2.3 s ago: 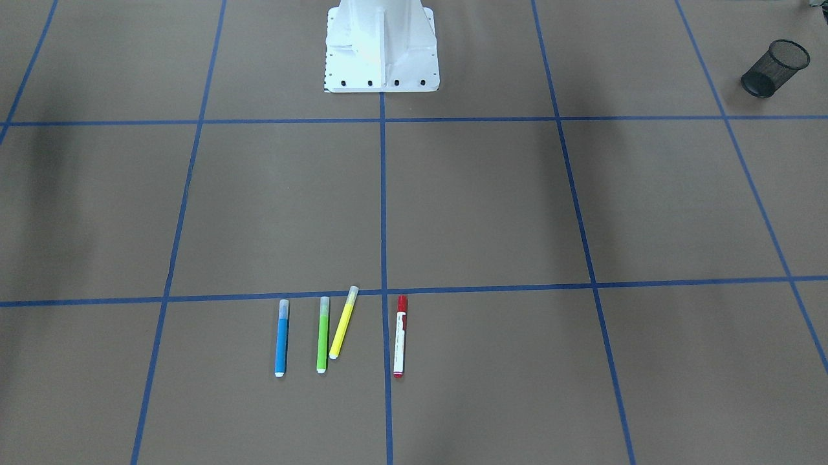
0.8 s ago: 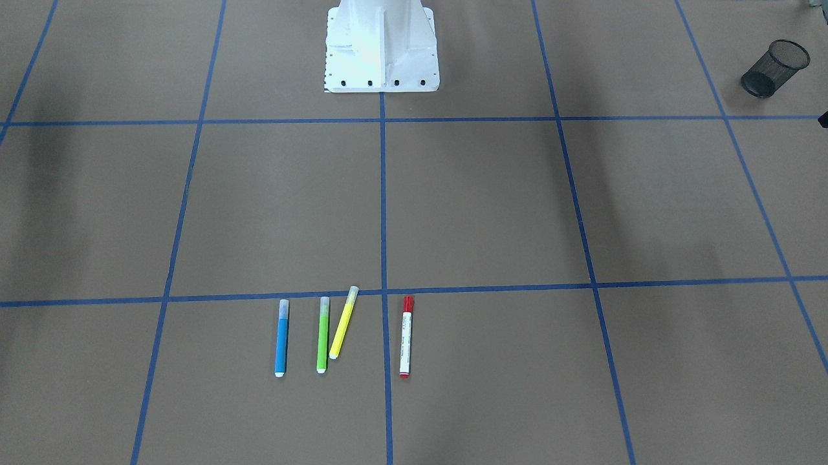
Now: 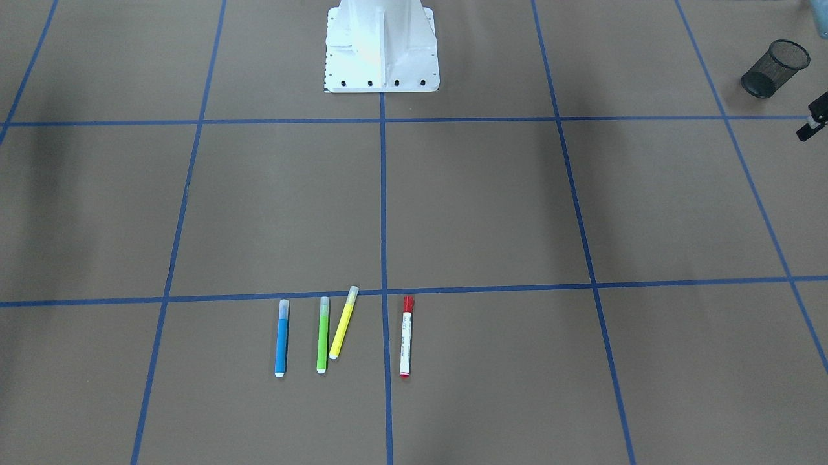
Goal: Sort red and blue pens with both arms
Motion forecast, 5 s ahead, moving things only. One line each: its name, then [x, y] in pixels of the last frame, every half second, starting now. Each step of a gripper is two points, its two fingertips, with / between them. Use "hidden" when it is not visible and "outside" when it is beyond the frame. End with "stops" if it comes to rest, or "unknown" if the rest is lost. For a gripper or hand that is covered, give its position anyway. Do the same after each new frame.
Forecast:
red and white pen: [406, 337] [406, 337] [406, 337] [406, 337] [406, 337] [406, 337] [407, 337] [407, 337] [407, 337] [454, 321] [511, 302]
robot's left gripper: [824, 163]/[779, 151] [727, 201]/[680, 185] [594, 226]/[547, 217] [490, 261]/[442, 256] [448, 296]/[407, 291] [435, 302]/[399, 298] [426, 306]/[398, 303] [422, 304]/[400, 301] [417, 302]/[402, 300] [421, 304]/[411, 302] [508, 266]/[499, 264]
robot's right gripper: outside [48, 202]/outside [162, 210]/[113, 219] [239, 221]/[191, 227] [248, 249]/[199, 251] [246, 264]/[198, 262] [244, 268]/[195, 265] [242, 270]/[193, 267] [240, 272]/[192, 268] [250, 276]/[202, 273] [274, 296]/[226, 292]

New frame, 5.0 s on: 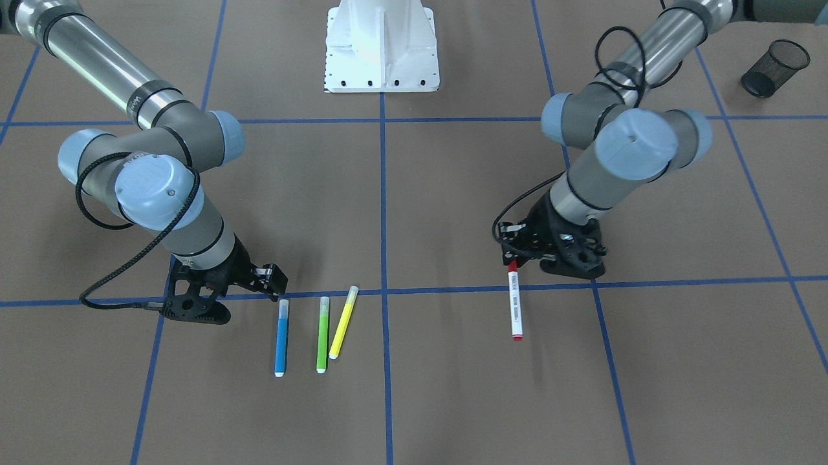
red and white pen: [515, 301] [571, 271] [627, 241] [676, 209] [706, 171] [736, 133] [768, 116] [801, 115] [817, 116] [824, 117] [824, 97]
blue pen: [281, 338] [281, 338] [281, 338] [271, 334] [238, 317] [204, 300] [184, 284] [176, 271] [173, 266] stops
robot's left gripper: [516, 262]/[506, 260] [613, 204]/[605, 202] [647, 182]/[639, 181] [658, 178]/[651, 176] [698, 150]/[691, 149] [729, 95]/[725, 94] [739, 68]/[736, 67] [770, 76]/[768, 77] [812, 92]/[807, 93] [812, 87]/[807, 88] [818, 79]/[812, 81]
robot's right gripper: [276, 298]/[228, 294] [295, 314]/[255, 313] [296, 316]/[269, 315] [292, 314]/[277, 314] [277, 314]/[269, 314] [228, 282]/[219, 281] [194, 245]/[186, 245] [191, 236]/[183, 236] stops

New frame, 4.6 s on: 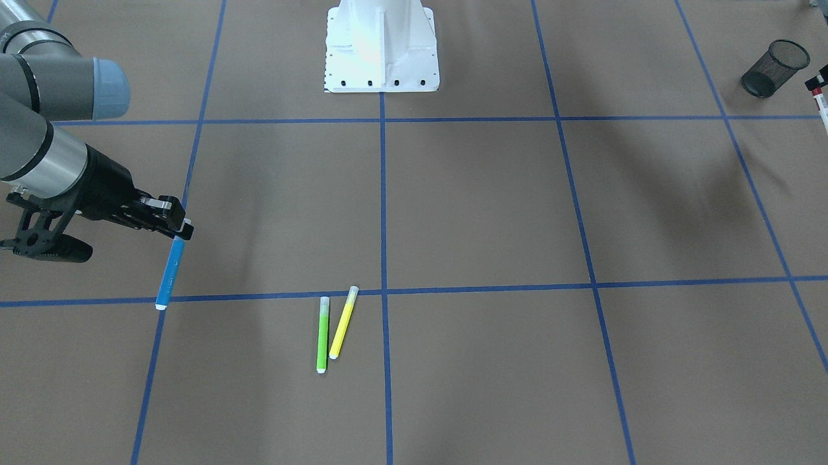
red and white pen: [825, 118] [824, 90] [823, 63] [821, 36] [804, 46] [786, 55] [774, 62] stops
blue pen: [173, 265] [173, 262] [172, 259] [172, 256] [167, 252] [162, 249] [147, 242] [106, 227] [56, 227] [9, 247] hidden
robot's left gripper: [814, 87]/[808, 88] [820, 75]/[814, 77] [825, 43]/[819, 44] outside/[823, 1] outside outside outside/[818, 15] outside outside outside outside
robot's right gripper: [190, 235]/[182, 235] [191, 234]/[183, 234] [192, 233]/[184, 233] [190, 226]/[181, 226] [187, 223]/[179, 223] [184, 223]/[176, 223] [167, 211]/[159, 211] [127, 183]/[121, 182] [84, 204]/[77, 202] [7, 228]/outside outside

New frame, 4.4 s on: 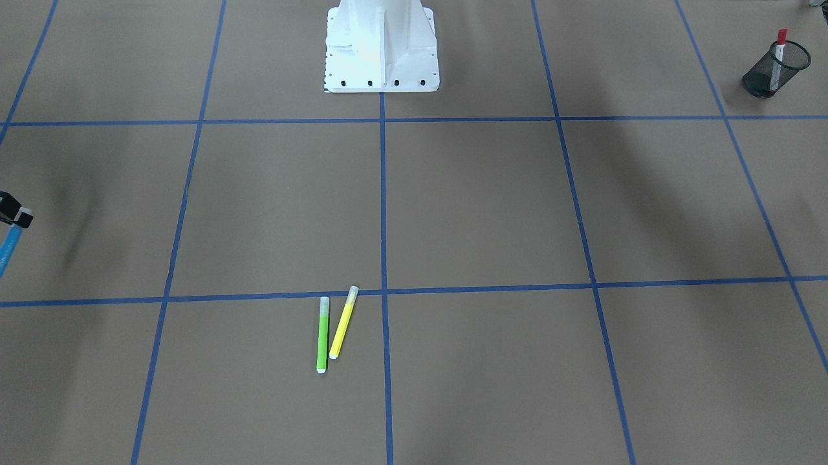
robot's left gripper: outside outside outside outside/[826, 215] outside/[818, 217] outside/[806, 218] stops
robot's right gripper: [31, 225]/[23, 224] outside outside outside outside outside outside outside outside outside outside

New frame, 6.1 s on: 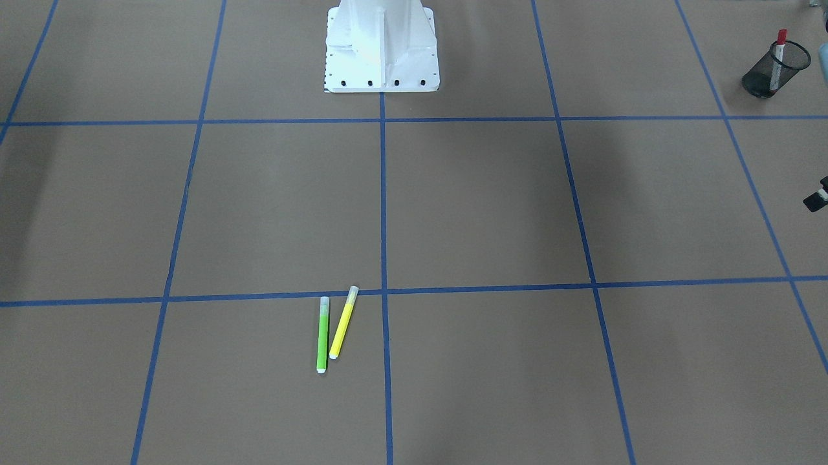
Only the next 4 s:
robot's left gripper: outside/[808, 207] outside/[817, 209] outside/[816, 210] outside/[820, 211] outside/[827, 205] outside/[823, 199] outside/[821, 196] outside/[814, 192] outside/[808, 185]

